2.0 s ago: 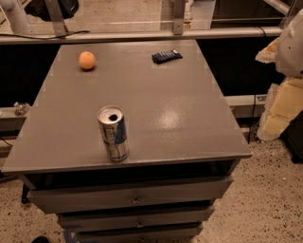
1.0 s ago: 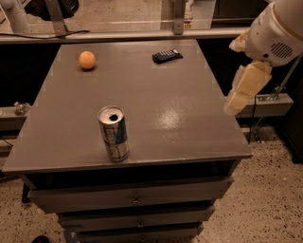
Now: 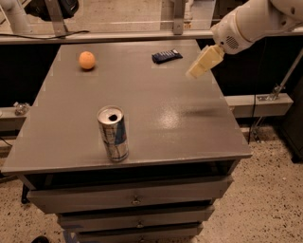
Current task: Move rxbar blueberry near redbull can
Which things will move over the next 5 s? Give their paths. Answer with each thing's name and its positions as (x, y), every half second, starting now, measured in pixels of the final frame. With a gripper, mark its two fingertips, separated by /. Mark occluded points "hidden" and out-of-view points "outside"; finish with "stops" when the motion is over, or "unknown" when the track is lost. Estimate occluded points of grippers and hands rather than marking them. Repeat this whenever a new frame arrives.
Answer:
dark blue rxbar blueberry bar: (167, 56) (167, 56) (167, 56) (167, 56) (167, 56) (167, 56) (167, 56) (165, 54) (162, 52) (164, 49) (165, 51)
robot gripper: (189, 76)/(211, 30) (181, 72)/(205, 33) (173, 68)/(198, 35) (166, 66)/(192, 39) (162, 64)/(187, 44) (161, 65)/(180, 47) (160, 64)/(178, 49) (165, 59)/(174, 50) (170, 54)/(170, 50) (173, 49)/(172, 46) (174, 48)/(174, 45)

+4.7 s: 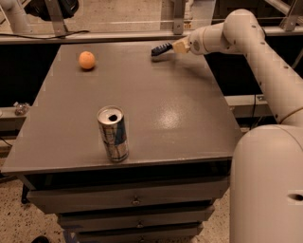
dark blue rxbar blueberry bar: (164, 48) (165, 52) (163, 62) (161, 73) (161, 75) (166, 86) (168, 101) (168, 114) (165, 124) (161, 133) (156, 139)
robot gripper: (173, 47)/(173, 44) (174, 49)/(174, 46) (173, 58)/(173, 55) (172, 67)/(171, 64) (172, 69)/(171, 65) (177, 80)/(176, 75) (179, 94)/(179, 89) (181, 109)/(181, 103) (179, 119)/(178, 114) (175, 128)/(175, 123) (170, 136)/(170, 130)

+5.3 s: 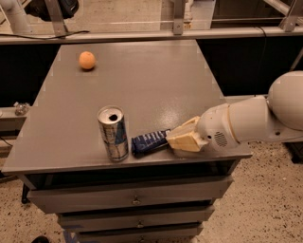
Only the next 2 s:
robot gripper: (168, 140)/(168, 134) (167, 142)/(167, 135) (161, 152)/(171, 130) (166, 156)/(185, 109) (177, 133)/(198, 80)

